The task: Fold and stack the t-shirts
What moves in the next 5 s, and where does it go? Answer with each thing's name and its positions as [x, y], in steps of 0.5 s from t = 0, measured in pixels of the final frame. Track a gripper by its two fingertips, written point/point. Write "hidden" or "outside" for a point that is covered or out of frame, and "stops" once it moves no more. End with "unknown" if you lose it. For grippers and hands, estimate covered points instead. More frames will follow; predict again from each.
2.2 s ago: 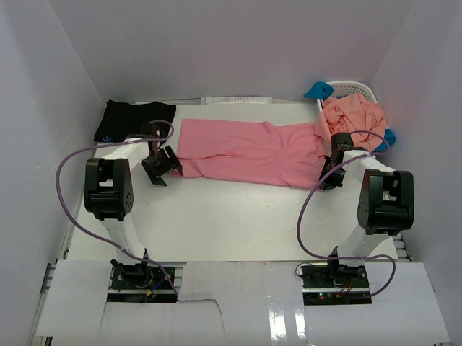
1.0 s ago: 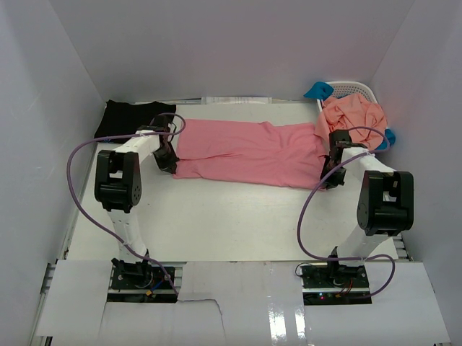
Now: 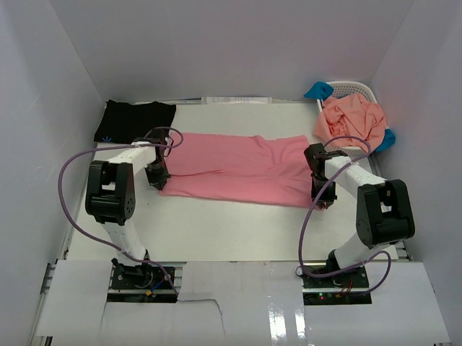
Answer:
robot's left gripper: [160, 189]/[160, 189] [159, 204]/[159, 204] [146, 205]/[167, 199] [149, 192]/[169, 186] [153, 193]/[173, 187] [157, 199]/[176, 193] [159, 181]/[178, 175] [165, 155]/[184, 149] [166, 152]/[184, 146] [164, 158]/[181, 152] [170, 146]/[189, 140]
robot's right gripper: [323, 207]/[327, 207] [321, 217]/[328, 217] [321, 194]/[331, 195] [317, 191]/[327, 192] [315, 191]/[325, 192] [314, 191]/[324, 192] [312, 192]/[322, 192] [307, 162]/[317, 163] [298, 145]/[314, 146] [283, 144]/[295, 145] [287, 147]/[305, 145]

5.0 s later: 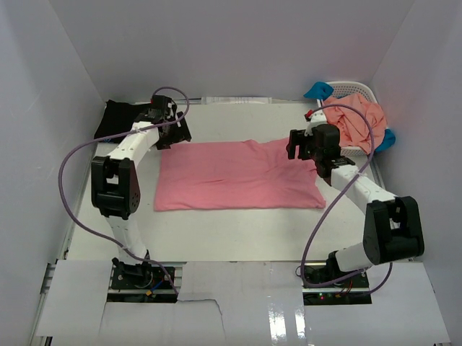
robot's left gripper: [170, 146]/[189, 140] [165, 138]/[185, 132] [166, 138]/[185, 132] [166, 138]/[185, 132] [166, 140]/[185, 134] [167, 141]/[186, 134] [167, 142]/[186, 135] [166, 142]/[185, 135] [164, 143]/[184, 136] [165, 147]/[184, 140] [165, 147]/[184, 140]
robot's right gripper: [287, 147]/[305, 145] [305, 177]/[326, 176] [310, 181]/[333, 179] [316, 177]/[339, 179] [318, 177]/[340, 179] [318, 177]/[340, 179] [319, 170]/[342, 172] [305, 120]/[328, 122] [284, 133]/[305, 135] [281, 144]/[299, 145] [284, 141]/[301, 143]

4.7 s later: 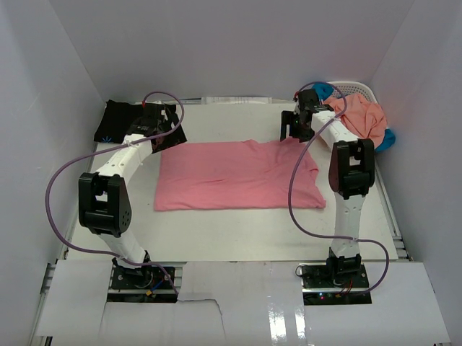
pink t-shirt: [240, 175] [240, 175] [240, 175] [240, 175] [240, 175] [240, 175] [240, 175] [239, 175] [236, 178] [232, 183] [232, 183]
robot's right gripper: [282, 140]/[299, 142] [285, 141]/[299, 142] [287, 140]/[287, 140] [282, 133]/[294, 133] [283, 134]/[296, 134] [288, 138]/[293, 138] [284, 140]/[290, 140] [283, 143]/[283, 143] [280, 160]/[280, 160] [276, 195]/[283, 194] [278, 181]/[290, 181]

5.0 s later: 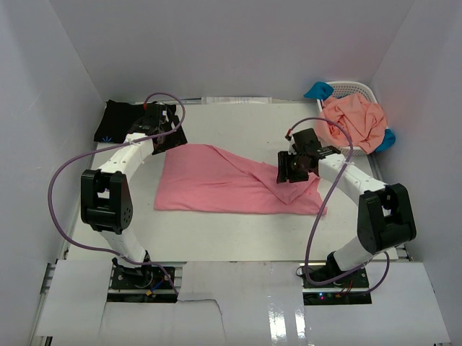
pink t-shirt: [232, 183] [232, 183] [232, 183] [233, 183] [233, 182] [233, 182] [233, 182] [233, 182] [233, 182] [235, 181] [240, 177]
robot's right gripper: [278, 182]/[289, 181] [286, 181]/[297, 181] [291, 179]/[301, 180] [295, 183]/[296, 183] [294, 168]/[295, 168] [292, 169]/[295, 170] [292, 169]/[296, 169] [292, 168]/[296, 169] [294, 166]/[296, 167] [293, 162]/[293, 162] [293, 121]/[293, 121]

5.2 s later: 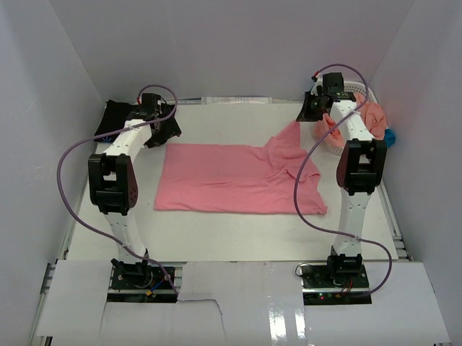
robot's left gripper: [160, 144]/[178, 136] [162, 147]/[179, 139] [165, 144]/[178, 138] [165, 145]/[178, 140] [165, 146]/[177, 140] [161, 147]/[173, 141] [165, 146]/[178, 141] [216, 142]/[231, 140] [247, 150]/[261, 149] [252, 151]/[267, 150] [252, 151]/[267, 151]
robot's right gripper: [298, 120]/[298, 120] [292, 112]/[292, 112] [290, 112]/[290, 112] [289, 114]/[289, 114] [288, 109]/[288, 109] [288, 116]/[304, 121] [284, 151]/[296, 151] [295, 176]/[307, 177] [300, 179]/[307, 179] [298, 174]/[305, 175] [297, 175]/[298, 175]

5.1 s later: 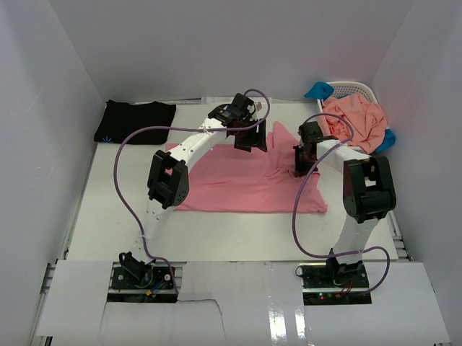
robot's left gripper: [252, 151]/[267, 151] [252, 151]/[267, 151] [252, 154]/[267, 154] [265, 171]/[279, 173] [265, 164]/[279, 167] [268, 160]/[280, 165] [270, 160]/[280, 164] [272, 167]/[277, 170] stops
robot's right gripper: [297, 175]/[298, 175] [299, 162]/[299, 162] [297, 154]/[297, 154] [291, 158]/[304, 158] [300, 168]/[303, 169] [291, 182]/[291, 182] [291, 184]/[291, 184] [294, 188]/[294, 188] stops

